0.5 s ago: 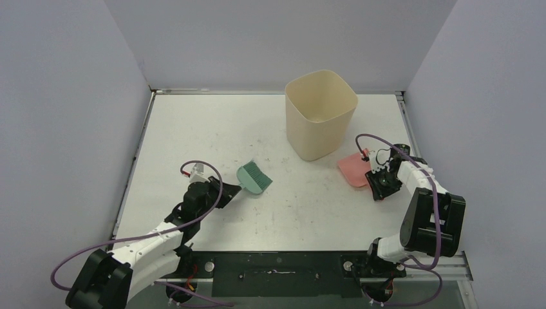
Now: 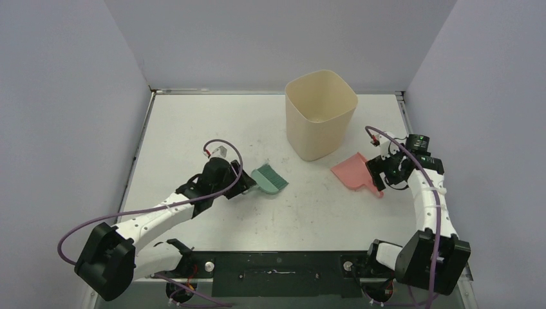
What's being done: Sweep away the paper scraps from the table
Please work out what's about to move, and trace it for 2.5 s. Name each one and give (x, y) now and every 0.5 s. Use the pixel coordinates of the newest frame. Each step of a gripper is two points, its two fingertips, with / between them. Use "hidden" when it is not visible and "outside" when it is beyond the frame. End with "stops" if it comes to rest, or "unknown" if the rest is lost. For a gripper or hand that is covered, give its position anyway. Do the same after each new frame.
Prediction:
robot's left gripper: (245, 187)/(255, 182) (215, 167)/(238, 168) (200, 164)/(228, 168) (197, 161)/(225, 163) (198, 161)/(226, 164) (194, 162)/(222, 162)
robot's right gripper: (374, 183)/(396, 171) (372, 148)/(398, 144) (367, 145)/(390, 148) (365, 146)/(389, 148) stops

